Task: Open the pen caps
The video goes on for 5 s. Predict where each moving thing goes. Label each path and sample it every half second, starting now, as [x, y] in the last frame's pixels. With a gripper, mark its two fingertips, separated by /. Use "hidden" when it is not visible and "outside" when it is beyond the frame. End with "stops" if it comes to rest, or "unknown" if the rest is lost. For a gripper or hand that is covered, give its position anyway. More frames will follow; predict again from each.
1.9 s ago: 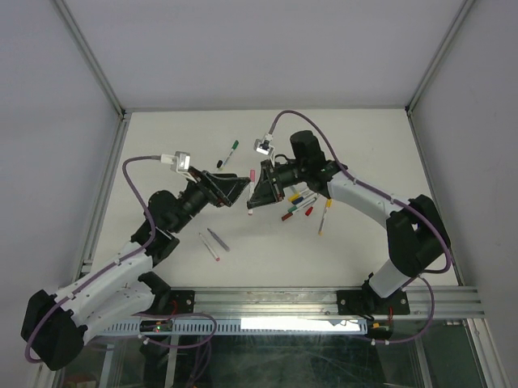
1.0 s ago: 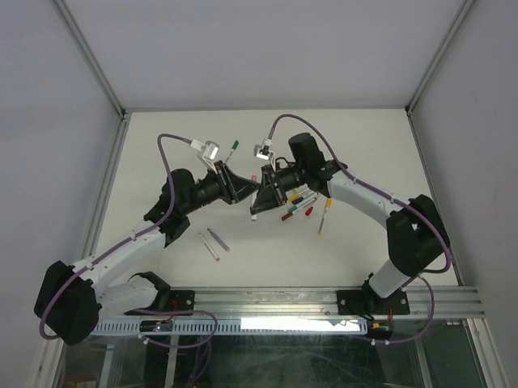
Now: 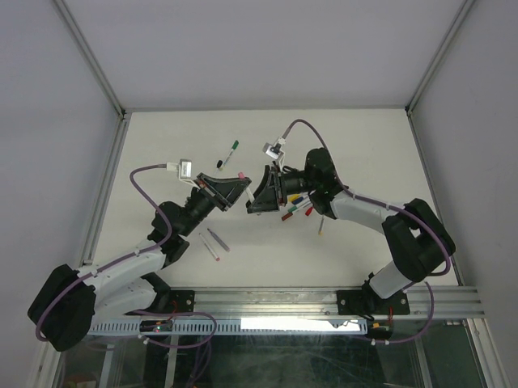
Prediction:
white pen with pink end: [252, 196] [249, 194] [249, 195] [249, 195] [249, 195] [249, 195] [249, 196] [249, 199] [249, 199] [240, 207] [229, 221]
pink pen cap: [242, 177] [239, 174] [240, 177] [240, 176] [240, 176] [240, 175] [240, 177] [240, 179] [240, 179] [191, 134] [196, 172]
robot's left gripper: [249, 178]/[249, 178] [239, 176]/[246, 179] [239, 174]/[244, 174] [243, 174]/[243, 174] [243, 174]/[243, 174] [244, 174]/[244, 174] [243, 175]/[244, 175] [244, 178]/[244, 178] [243, 177]/[244, 177] [192, 130]/[192, 130] [195, 169]/[196, 169]
robot's right gripper: [246, 209]/[245, 204] [245, 208]/[245, 208] [245, 209]/[245, 208] [245, 208]/[245, 208] [246, 207]/[246, 206] [246, 207]/[246, 206] [246, 209]/[247, 205] [247, 207]/[247, 201] [244, 207]/[244, 206] [236, 213]/[236, 213] [228, 230]/[228, 229]

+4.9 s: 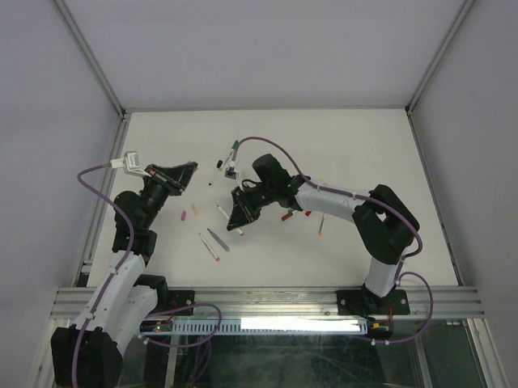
white pen with pink end: [230, 220] [227, 229] [226, 231] stops
pink pen cap: [195, 167] [200, 200] [202, 202] [203, 203] [203, 201] [209, 197] [213, 195] [215, 195] [215, 195] hidden hidden
robot's left gripper: [194, 163]/[194, 162] [199, 198]/[199, 197] [199, 201]/[200, 200] [204, 201]/[205, 200] [201, 202]/[202, 201] [201, 201]/[204, 197] [196, 192]/[202, 187] [207, 186]/[219, 180] [214, 193]/[224, 189] [210, 195]/[218, 191] [207, 187]/[217, 183]
robot's right gripper: [228, 228]/[229, 227] [225, 235]/[227, 234] [225, 238]/[230, 236] [225, 238]/[230, 235] [229, 234]/[234, 231] [241, 198]/[245, 194] [245, 200]/[248, 195] [249, 196]/[251, 191] stops

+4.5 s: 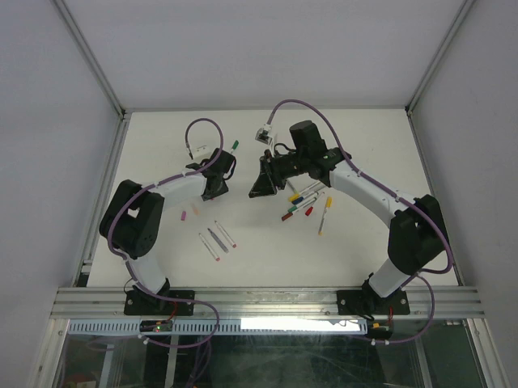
robot's left gripper: [210, 195]/[218, 191] [207, 187]/[216, 183] [207, 196]/[216, 193] [209, 198]/[212, 197] [203, 205]/[205, 204] [201, 205]/[208, 202] [200, 180]/[221, 176] [206, 169]/[218, 169] [211, 173]/[216, 173] [209, 174]/[214, 174] [209, 175]/[212, 175]
robot's right gripper: [250, 195]/[252, 190] [250, 195]/[252, 190] [250, 194]/[252, 190] [251, 193]/[253, 189] [251, 193]/[253, 189] [251, 194]/[253, 190] [255, 190]/[258, 186] [261, 187]/[263, 183] stops

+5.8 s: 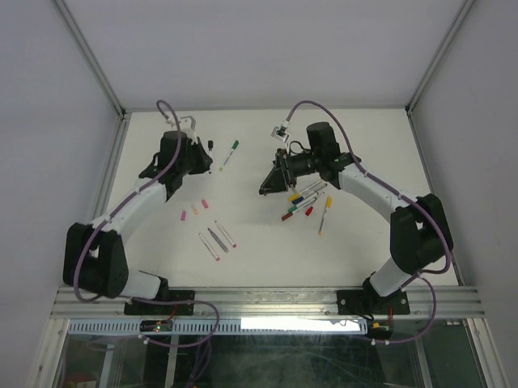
white pen with black end: [210, 159] [236, 185] [249, 196] [255, 197] [261, 199] [264, 201] [262, 202] [262, 202] [262, 202] [260, 201] [257, 200]
black pen cap: [210, 145] [235, 169] [247, 179] [253, 181] [254, 185] [252, 189] [249, 191] [249, 192] [249, 192] [247, 191] [244, 190]
robot's left gripper: [211, 160]/[211, 160] [236, 189]/[237, 189] [250, 196]/[250, 197] [255, 199]/[256, 199] [257, 200]/[258, 201] [258, 200]/[258, 201] [252, 197]/[253, 197] [243, 192]/[249, 193] [251, 187]/[252, 187] [247, 184]/[247, 184] [242, 182]/[243, 181]
robot's right gripper: [259, 191]/[261, 188] [262, 196]/[261, 188] [258, 193]/[257, 185] [255, 195]/[254, 190] [254, 195]/[254, 192] [254, 194]/[254, 194] [253, 194]/[253, 194] [253, 195]/[253, 195] [253, 195]/[253, 195] [248, 200]/[248, 196] [248, 204]/[248, 204]

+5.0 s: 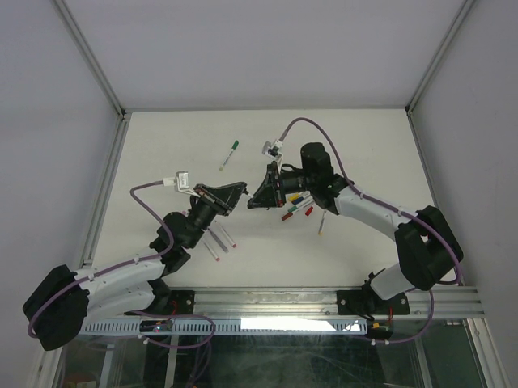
white pen with black end: [257, 200] [247, 200] [241, 211] [236, 219] [235, 222] [231, 228] stops
black pen cap: [244, 190] [202, 160] [203, 179] [207, 199] stops
robot's left gripper: [242, 182]/[243, 182] [178, 136]/[179, 135] [200, 173]/[201, 172] [205, 194]/[206, 193] [206, 195]/[207, 194] [207, 197]/[208, 196] [210, 194]/[212, 193] [212, 198]/[214, 198] [209, 198]/[211, 197] stops
robot's right gripper: [248, 204]/[248, 204] [240, 206]/[240, 205] [234, 220]/[234, 220] [232, 227]/[233, 227] [230, 227]/[234, 224] [229, 229]/[234, 226] [233, 216]/[237, 210] [250, 195]/[252, 190] stops

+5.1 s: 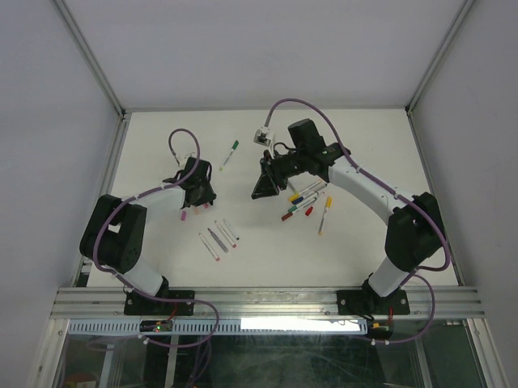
thin green-capped pen: [229, 155] [229, 155] [229, 155] [229, 155] [229, 155] [227, 154] [225, 153] [255, 173] [311, 207] stops
brown-capped marker: [298, 209] [298, 209] [298, 209] [298, 209] [298, 209] [298, 209] [298, 209] [304, 215] [315, 226] [321, 232] [321, 232]
red pen cap: [309, 211] [309, 211] [309, 211] [309, 211] [309, 211] [309, 211] [309, 211] [313, 213] [320, 217] stops
robot's left gripper: [207, 199]/[212, 197] [204, 197]/[212, 193] [204, 169]/[226, 167] [221, 152]/[235, 154] [223, 158]/[232, 159] [225, 158]/[228, 158] [223, 160]/[224, 160] [229, 166]/[229, 166] [245, 189]/[245, 189] [240, 189]/[245, 190] [224, 194]/[241, 197]
robot's right gripper: [252, 196]/[254, 191] [253, 196]/[255, 191] [254, 194]/[256, 190] [256, 192]/[258, 187] [256, 191]/[258, 187] [257, 191]/[258, 187] [256, 193]/[258, 188] [263, 193]/[265, 188] [267, 190]/[267, 180] [274, 180]/[277, 173] [298, 206]/[295, 186]

